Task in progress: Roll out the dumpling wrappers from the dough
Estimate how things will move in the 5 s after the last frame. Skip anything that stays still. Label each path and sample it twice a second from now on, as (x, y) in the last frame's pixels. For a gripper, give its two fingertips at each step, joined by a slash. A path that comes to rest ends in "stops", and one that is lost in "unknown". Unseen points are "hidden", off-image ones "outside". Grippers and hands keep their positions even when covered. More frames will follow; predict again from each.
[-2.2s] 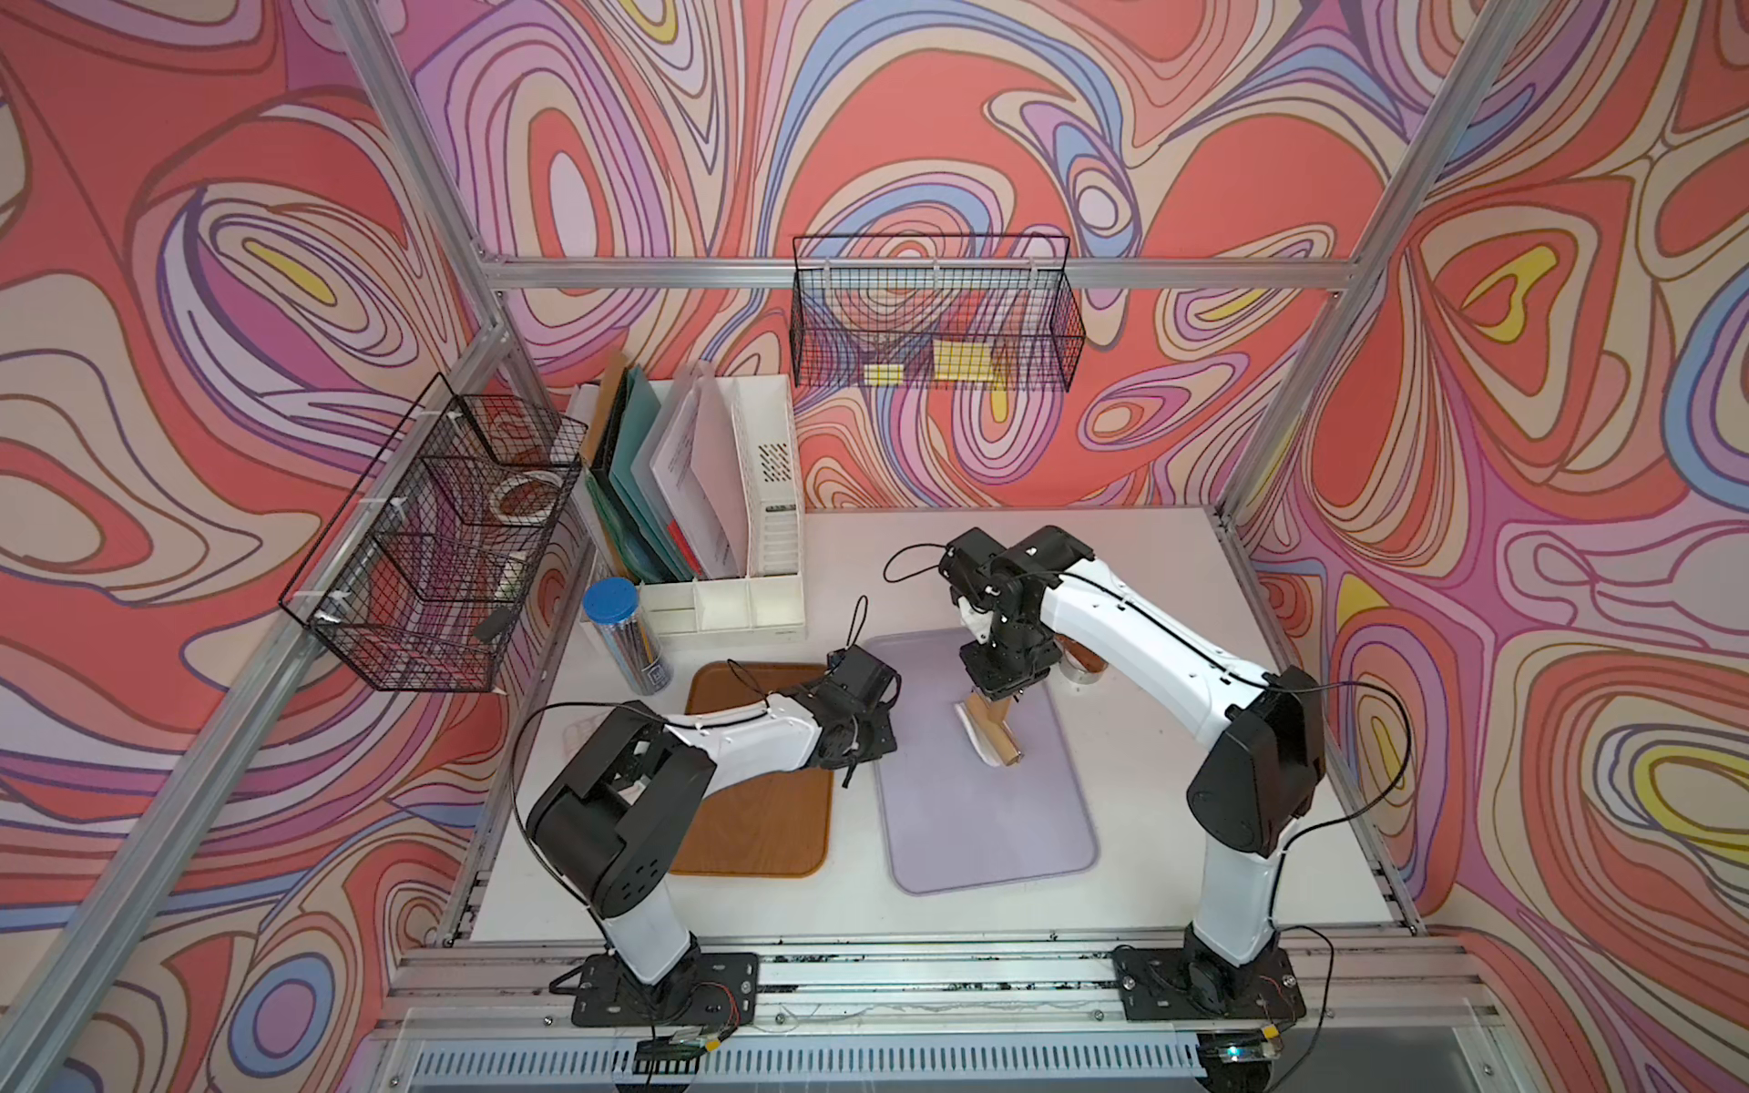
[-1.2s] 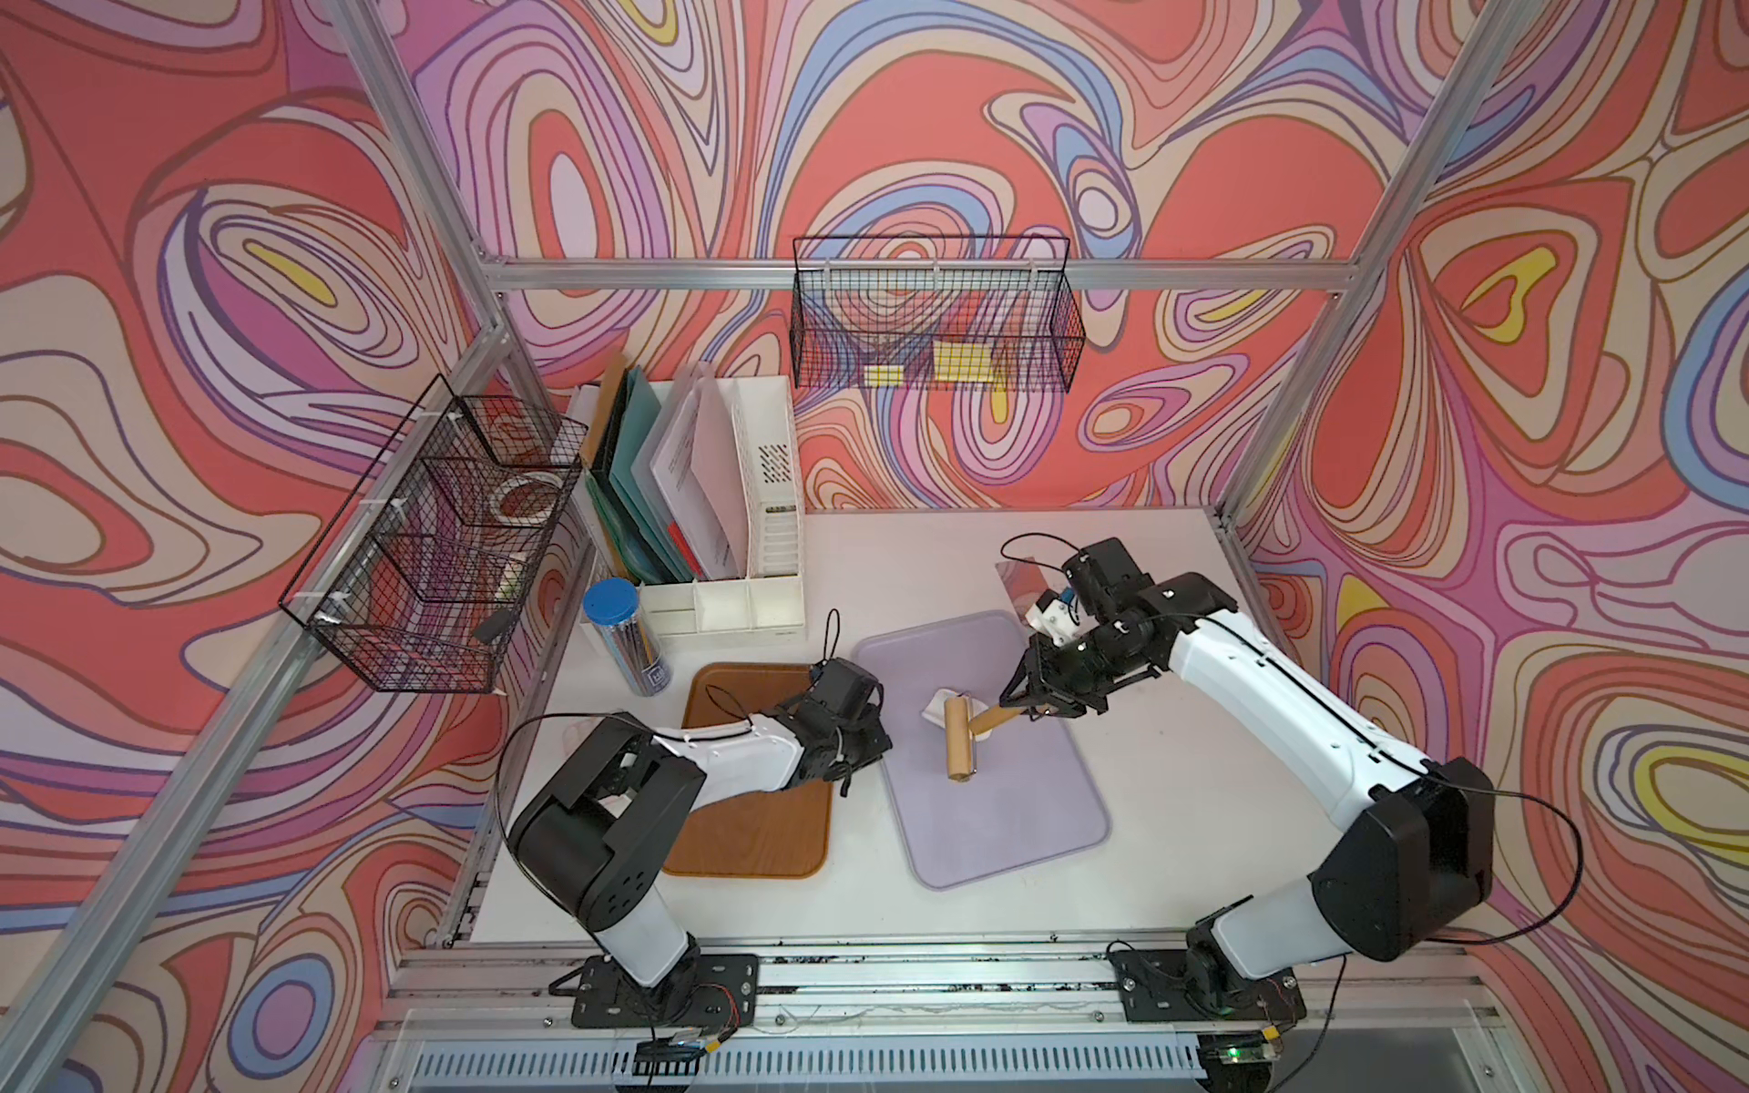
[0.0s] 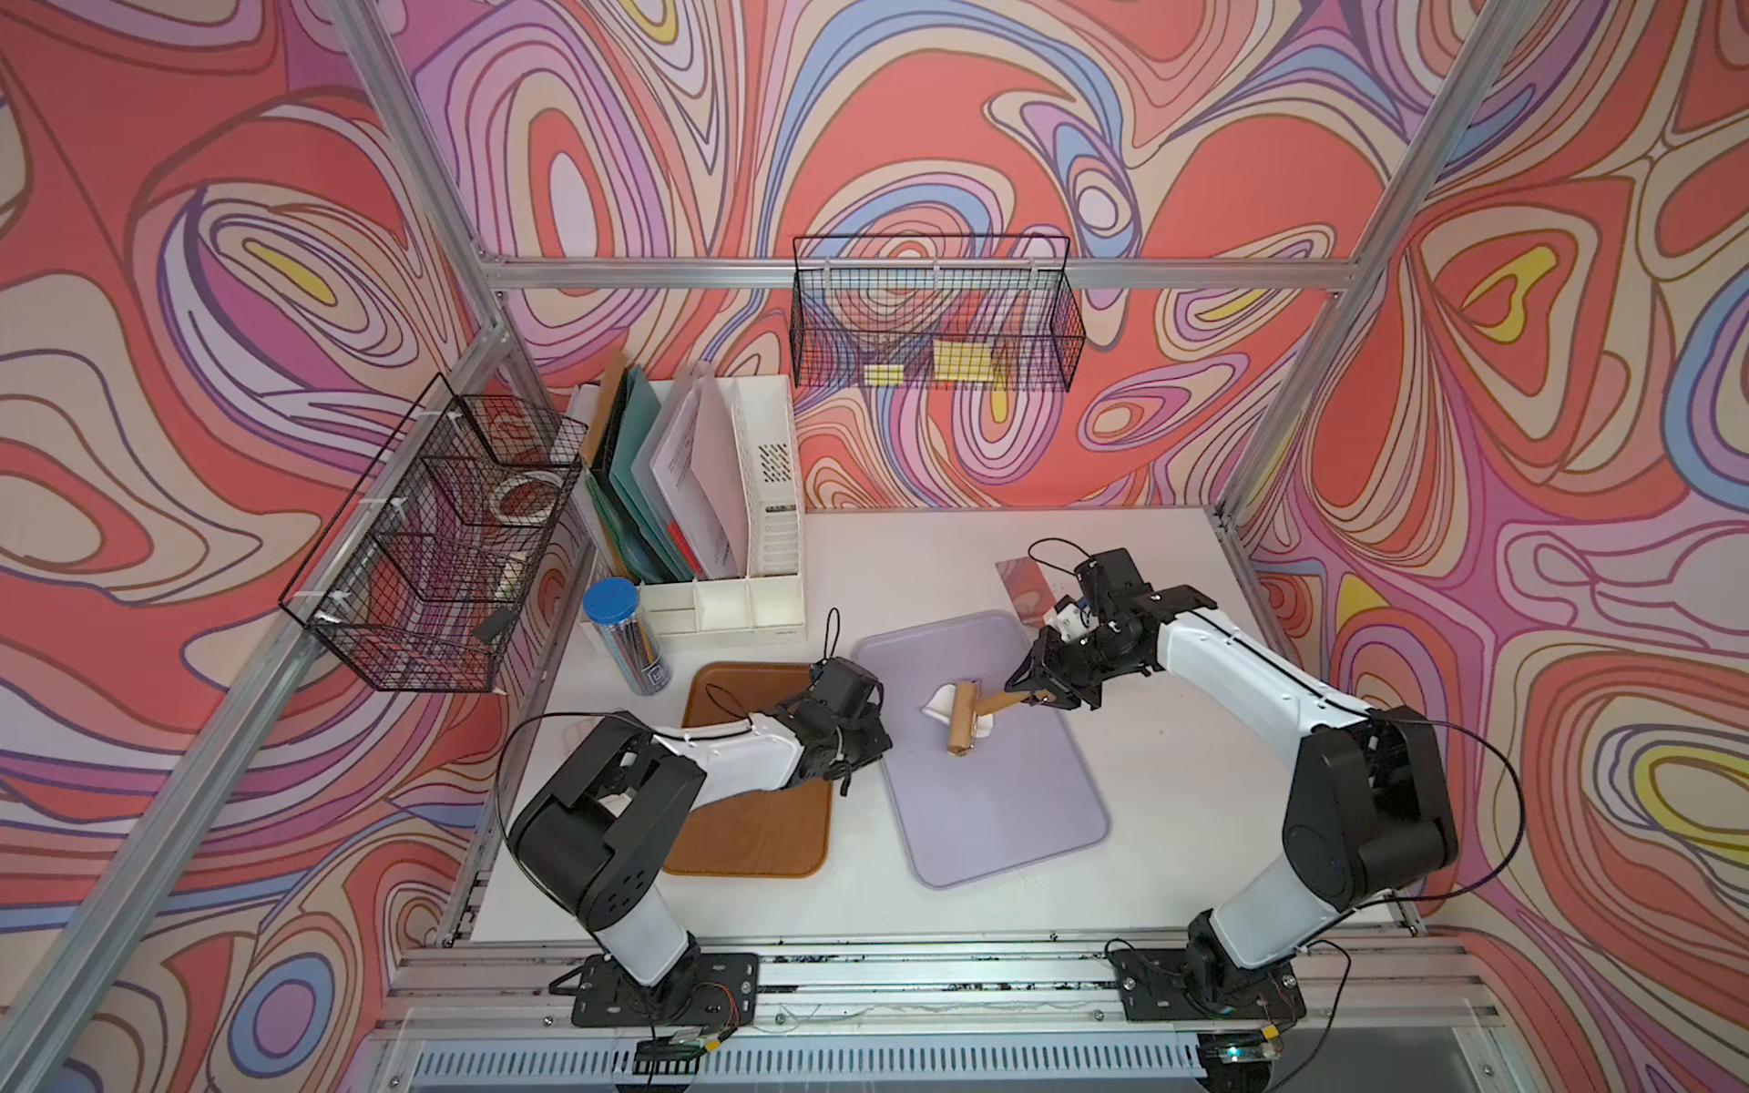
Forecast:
wooden dough roller: (992, 708) (997, 708) (989, 707) (980, 705) (993, 705) (1019, 705) (1026, 704) (997, 700) (967, 700) (952, 700) (933, 700)
white dough: (957, 713) (954, 710) (956, 713) (958, 715) (972, 710) (991, 700) (997, 699) (956, 705) (954, 708) (949, 703) (943, 695)
robot's right gripper: (1008, 687)/(1022, 697) (1009, 693)/(1024, 701) (985, 689)/(1000, 696) (977, 687)/(992, 694) (1020, 689)/(1035, 696) (1033, 690)/(1049, 697) (1055, 689)/(1072, 695) (1002, 679)/(1020, 681) (974, 683)/(990, 686) (962, 683)/(977, 688) (940, 683)/(954, 688)

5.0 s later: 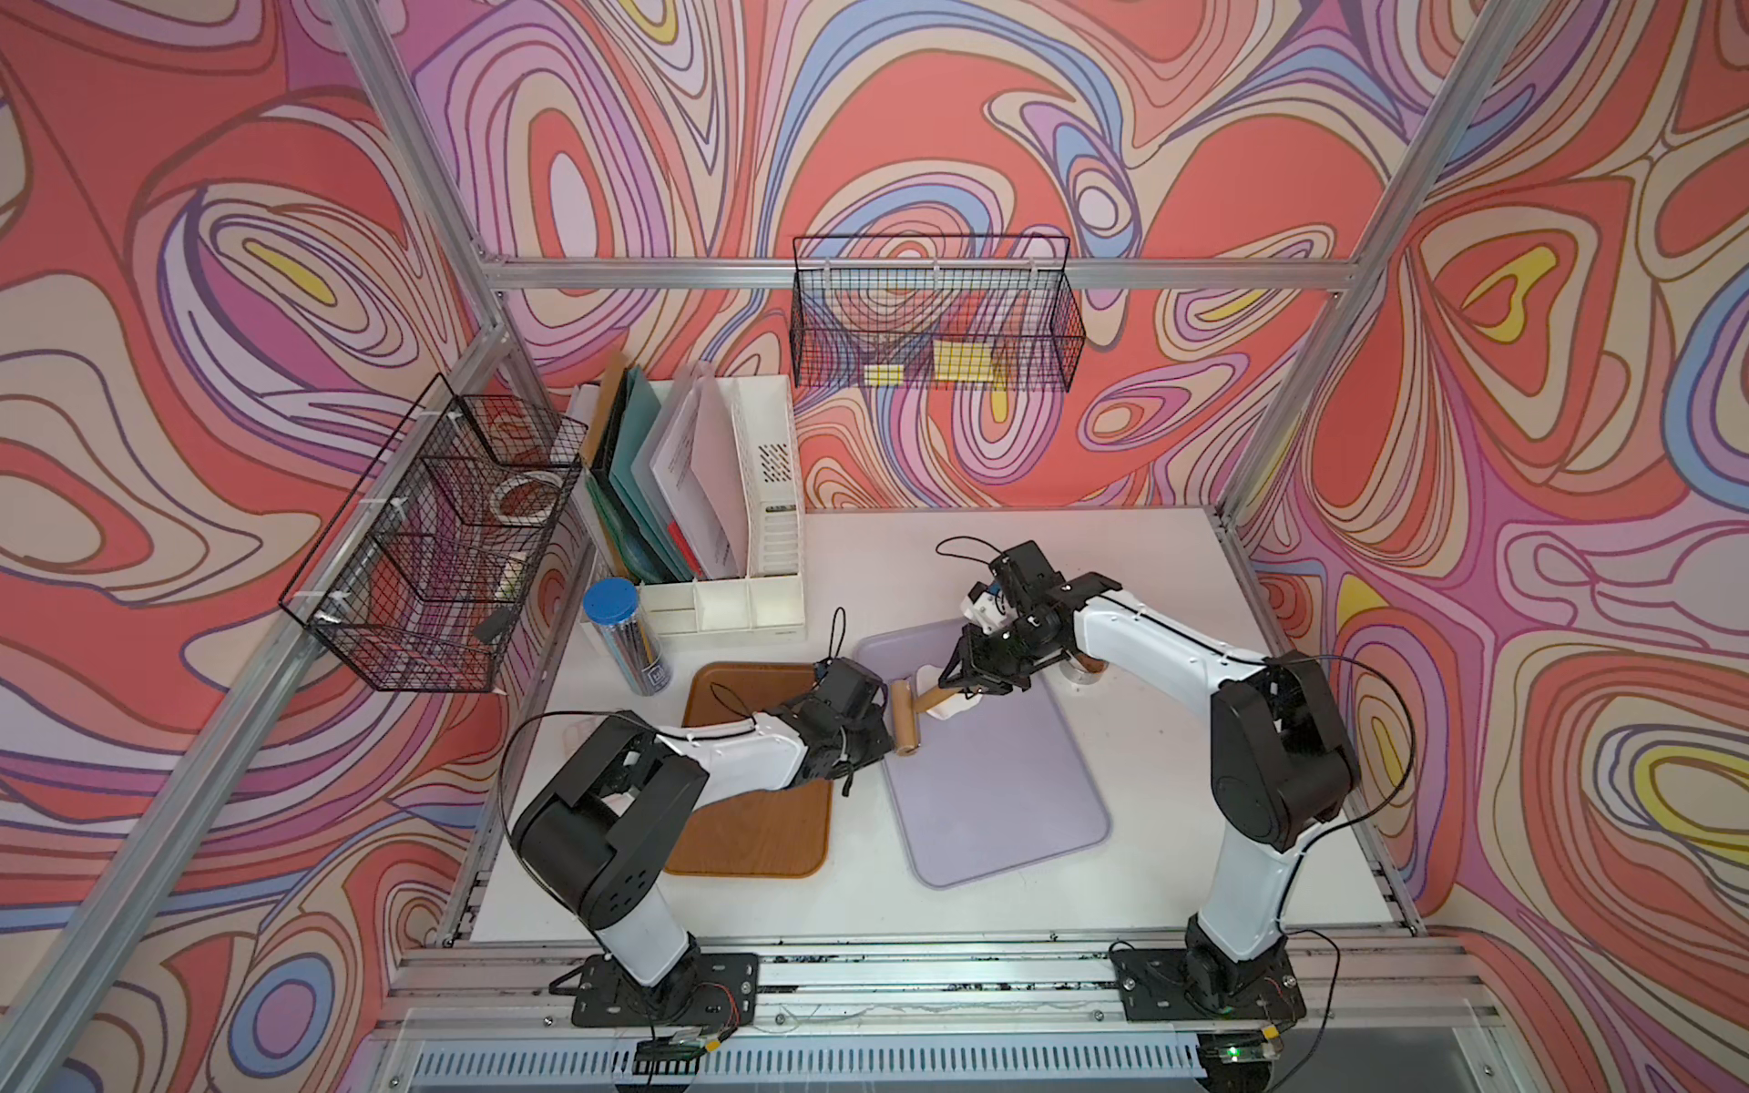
wooden dough roller: (932, 700) (948, 661) (964, 666) (976, 678) (990, 681) (1011, 685) (1033, 691) (981, 675) (951, 686) (976, 697) (984, 698)
robot's right gripper: (941, 682)/(955, 687) (968, 644)/(981, 650) (986, 653)/(997, 664) (991, 670)/(1003, 679) (1011, 675)/(1022, 685) (1032, 680)/(1044, 690) (1054, 684)/(1068, 694) (998, 659)/(1012, 667) (963, 671)/(976, 680) (998, 691)/(1010, 700) (1012, 691)/(1026, 699)

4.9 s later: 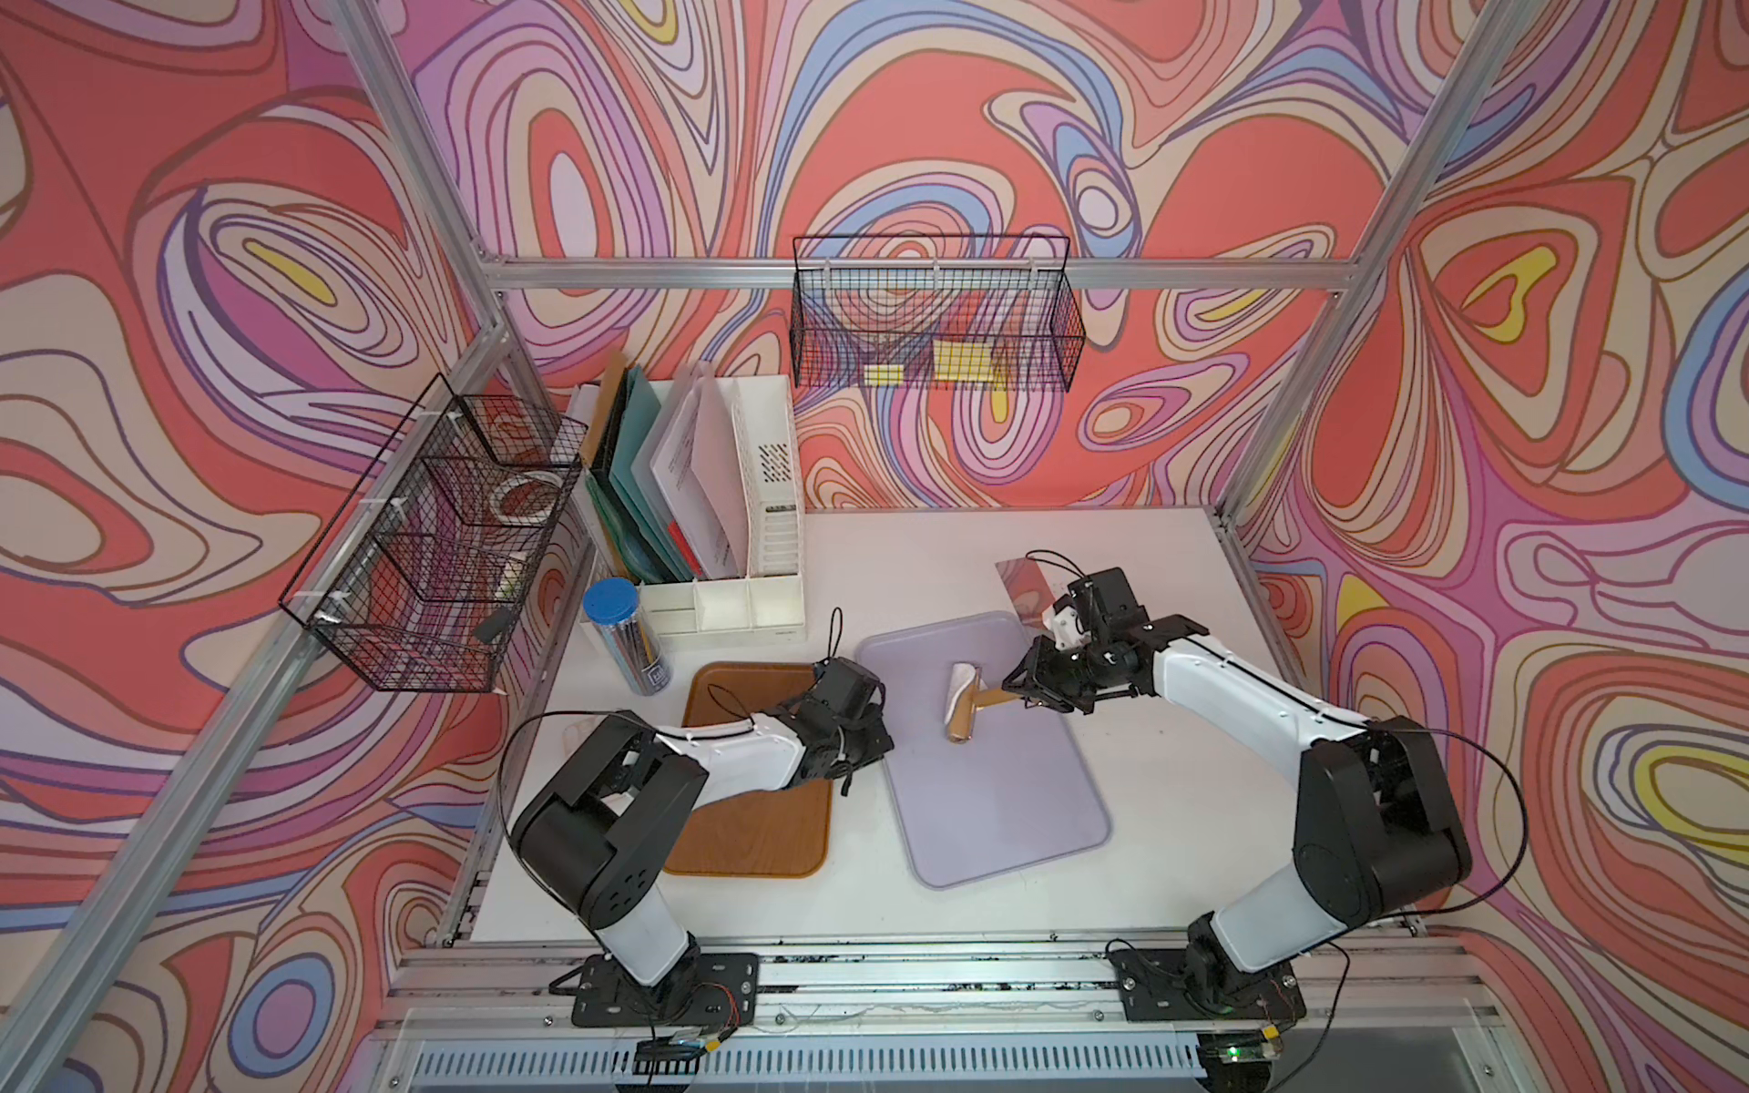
wooden dough roller: (987, 700) (976, 691) (954, 686) (930, 680) (936, 666) (983, 689) (988, 677) (954, 670) (948, 657) (951, 642) (957, 689)
robot's right gripper: (1010, 692)/(1024, 700) (991, 679)/(1006, 686) (969, 674)/(982, 682) (936, 670)/(948, 678) (945, 633)/(957, 640) (1013, 675)/(1026, 684) (1003, 656)/(1016, 664) (970, 656)/(983, 663) (941, 655)/(953, 662) (965, 628)/(978, 635) (972, 672)/(987, 679)

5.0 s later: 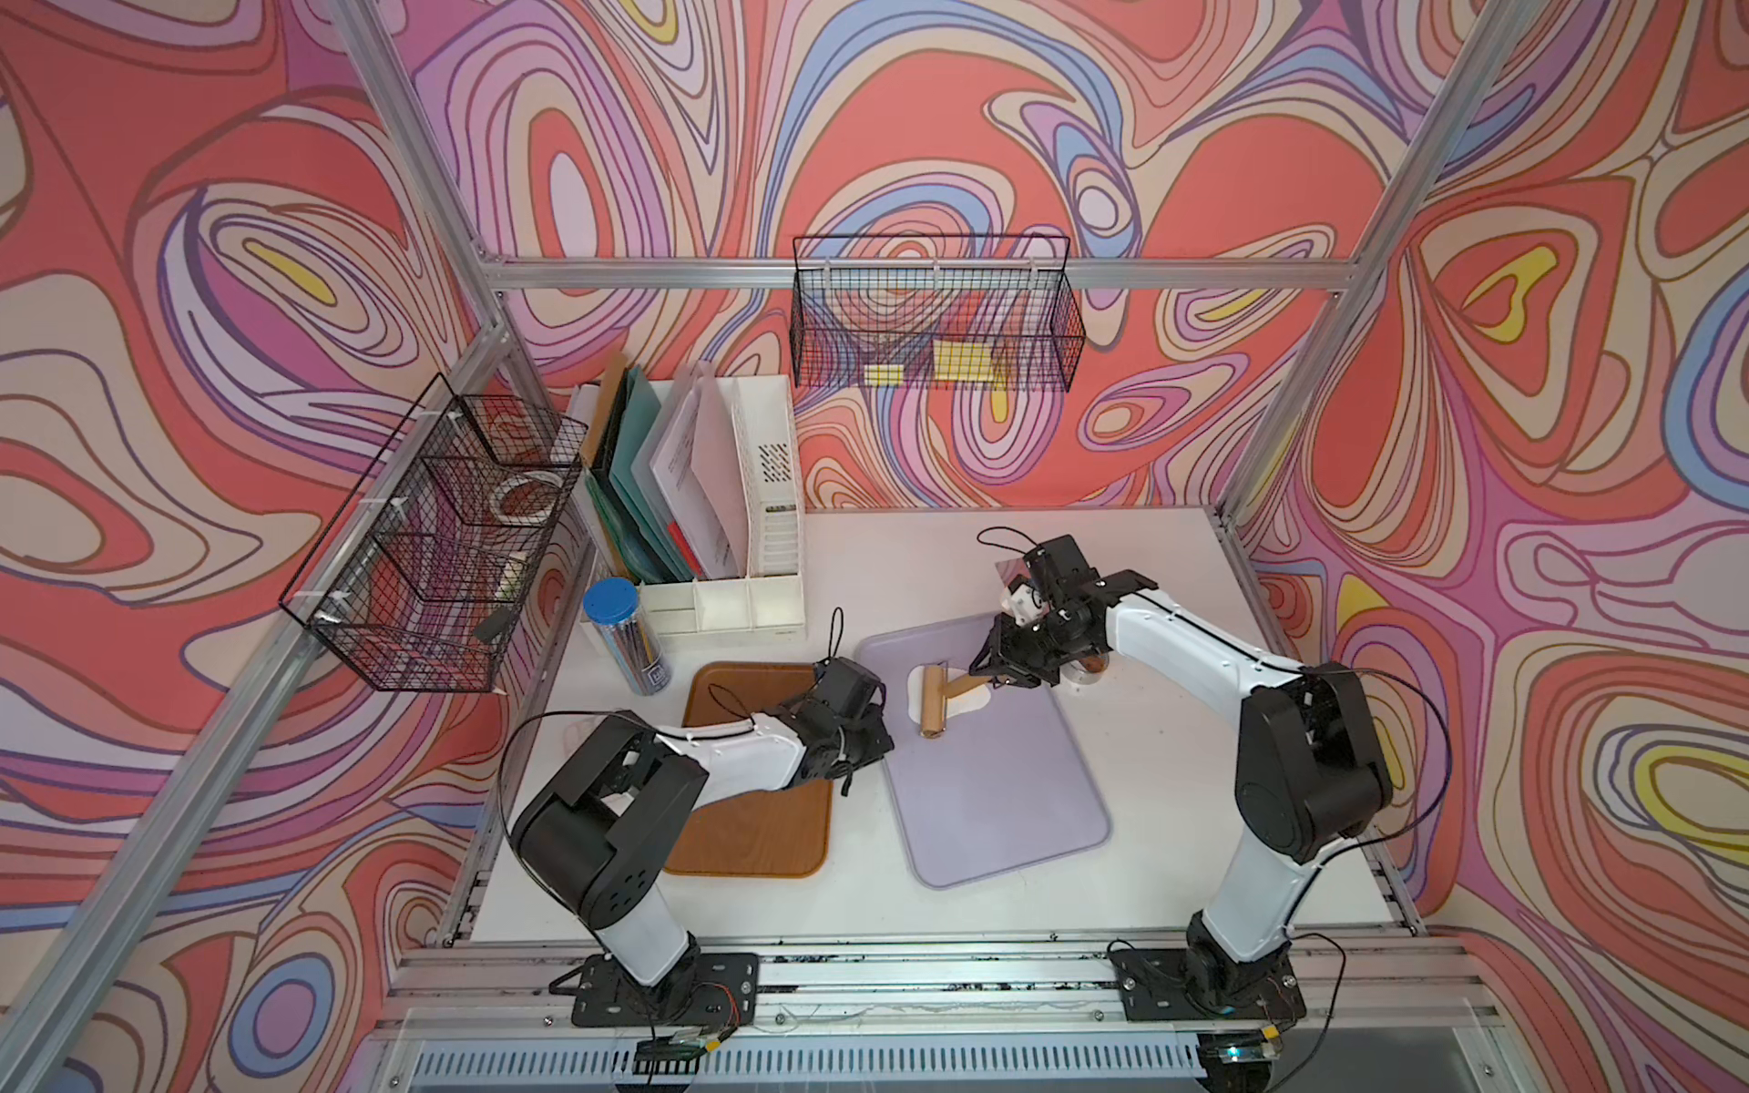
wooden dough roller: (957, 689) (945, 677) (934, 666) (1059, 592) (983, 657) (954, 675) (984, 678) (1021, 678) (1023, 671) (983, 673) (947, 670)
robot's right gripper: (973, 672)/(987, 679) (952, 672)/(967, 678) (930, 658)/(944, 664) (1117, 554)/(1129, 564) (984, 653)/(996, 662) (971, 663)/(985, 670) (1001, 668)/(1017, 673) (1035, 669)/(1051, 676) (1058, 666)/(1075, 671) (992, 658)/(1006, 665) (960, 658)/(975, 664)

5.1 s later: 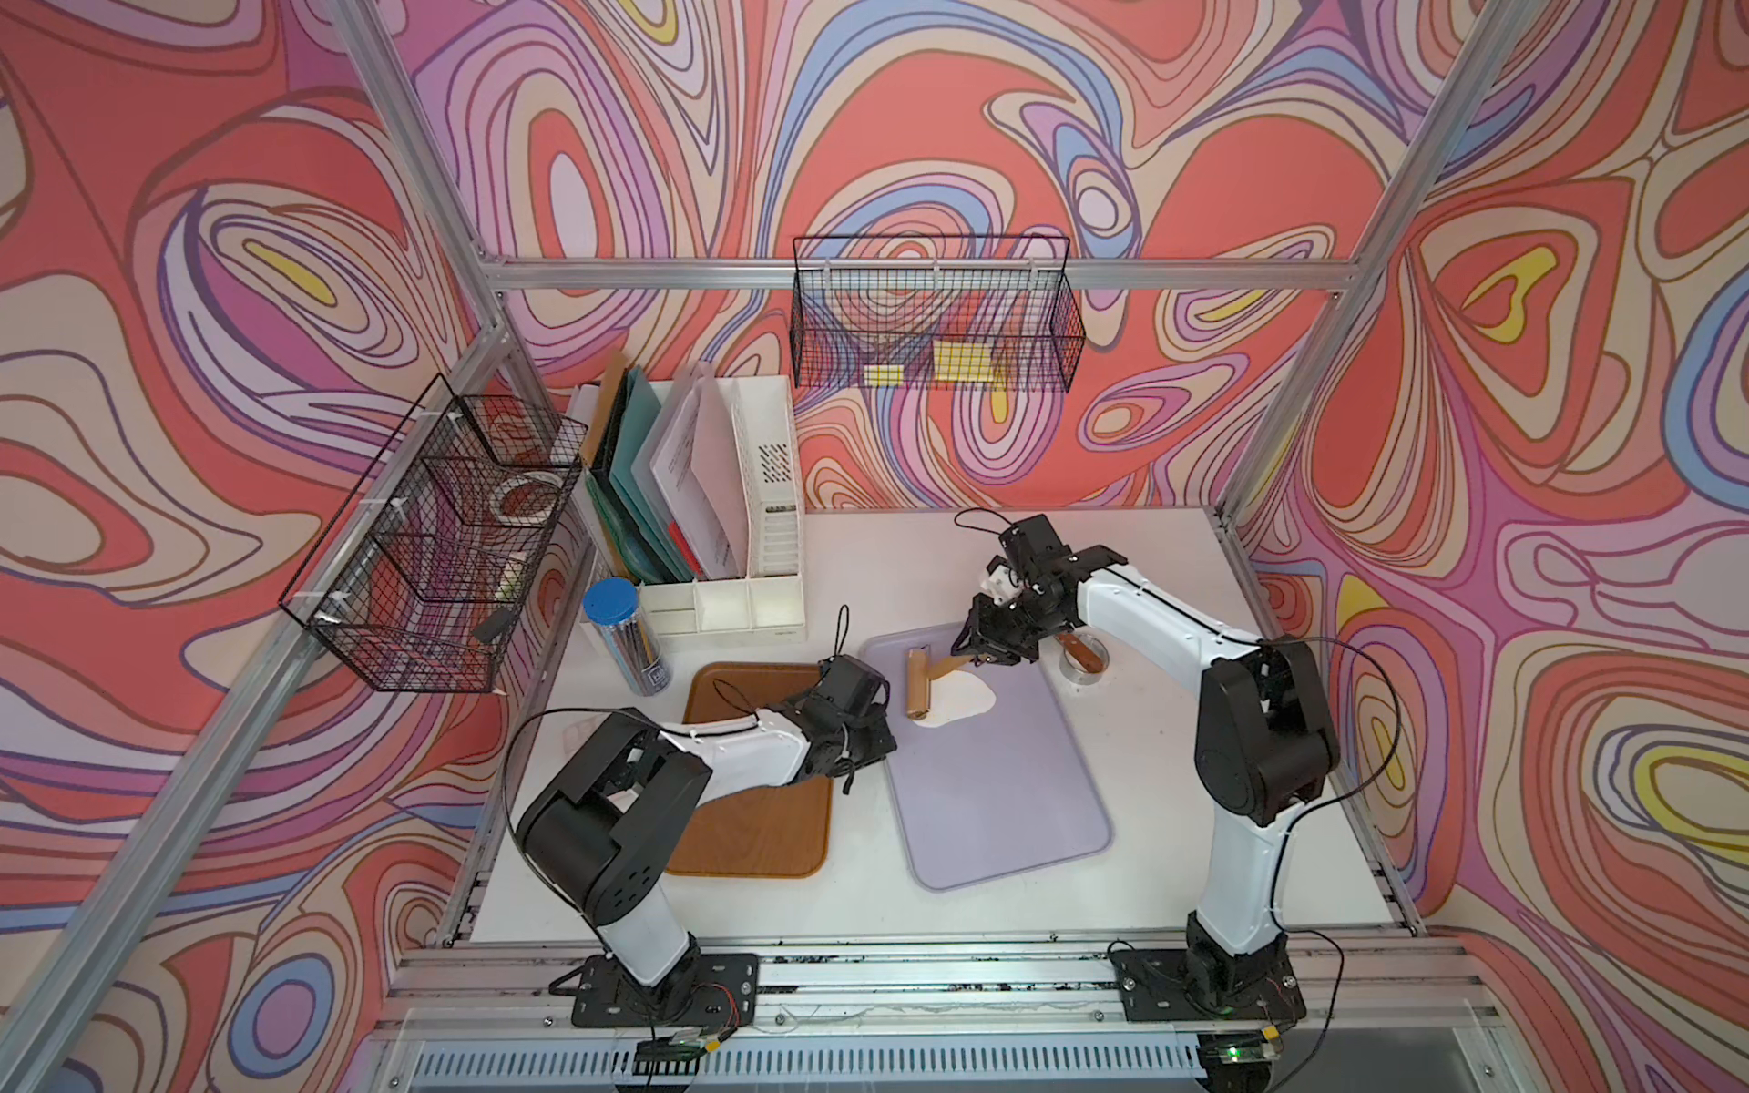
wooden dough roller: (943, 669) (924, 669) (1104, 640) (1170, 643) (1142, 650) (1114, 620) stops
metal ring cutter: (1082, 661) (1082, 661) (1082, 661) (1082, 661) (1082, 661) (1082, 661) (1092, 638) (1097, 613) (1040, 642) (983, 672) (946, 692)
robot's left gripper: (883, 743)/(885, 742) (882, 744)/(885, 742) (877, 747)/(892, 741) (831, 721)/(891, 708) (823, 704)/(891, 704) (852, 698)/(917, 700) (855, 705)/(919, 707) (850, 703)/(913, 701) (818, 696)/(875, 683) (826, 702)/(880, 688) (841, 698)/(882, 686)
robot's right gripper: (956, 658)/(971, 664) (935, 652)/(947, 658) (1183, 555)/(1192, 567) (1199, 668)/(1205, 684) (1250, 669)/(1282, 706) (1111, 653)/(1131, 663) (1103, 656)/(1104, 657) (1114, 587)/(1117, 587) (968, 650)/(971, 649) (968, 676)/(970, 676) (967, 689)/(969, 689)

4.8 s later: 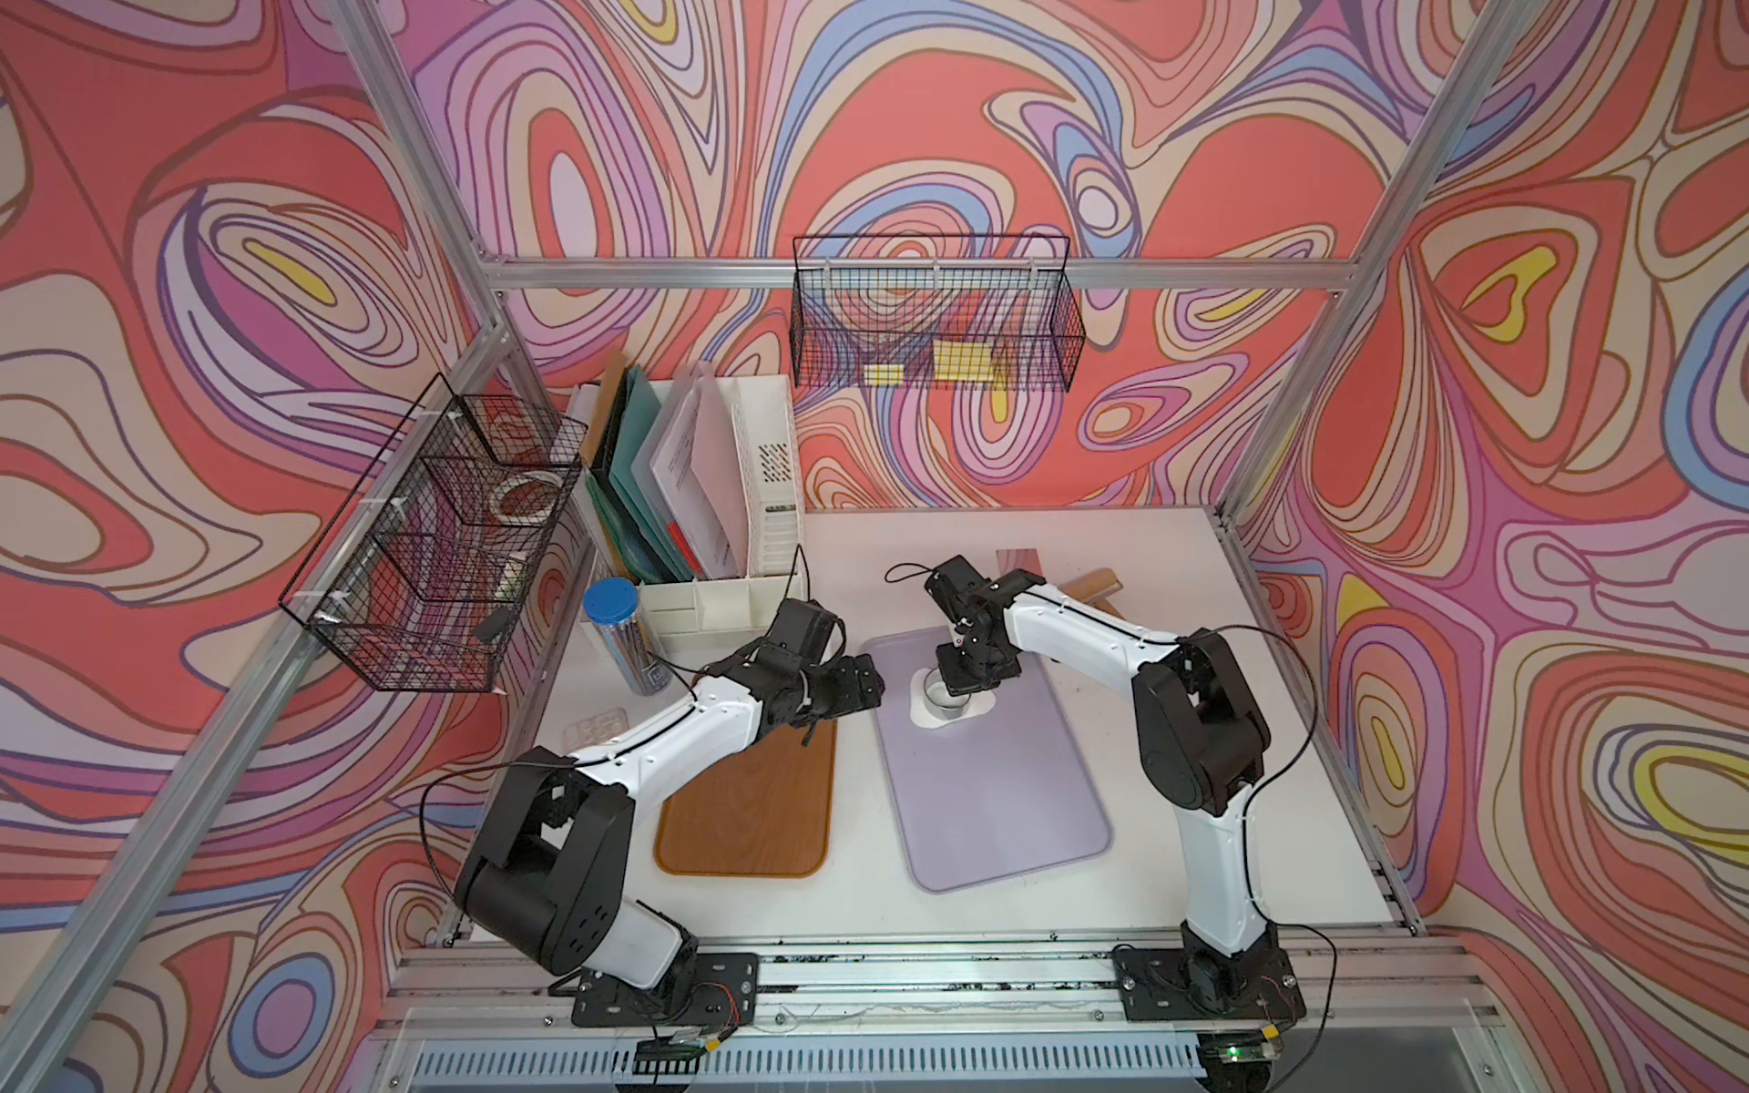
robot's left gripper: (832, 699)/(882, 685) (882, 689)/(908, 681) (919, 693)/(934, 686) (927, 690)/(930, 689) (928, 690)/(931, 690) (930, 686)/(932, 685) (927, 692)/(939, 690) (902, 699)/(930, 692) (923, 706)/(946, 694) (934, 708)/(951, 698) (936, 693)/(946, 687)

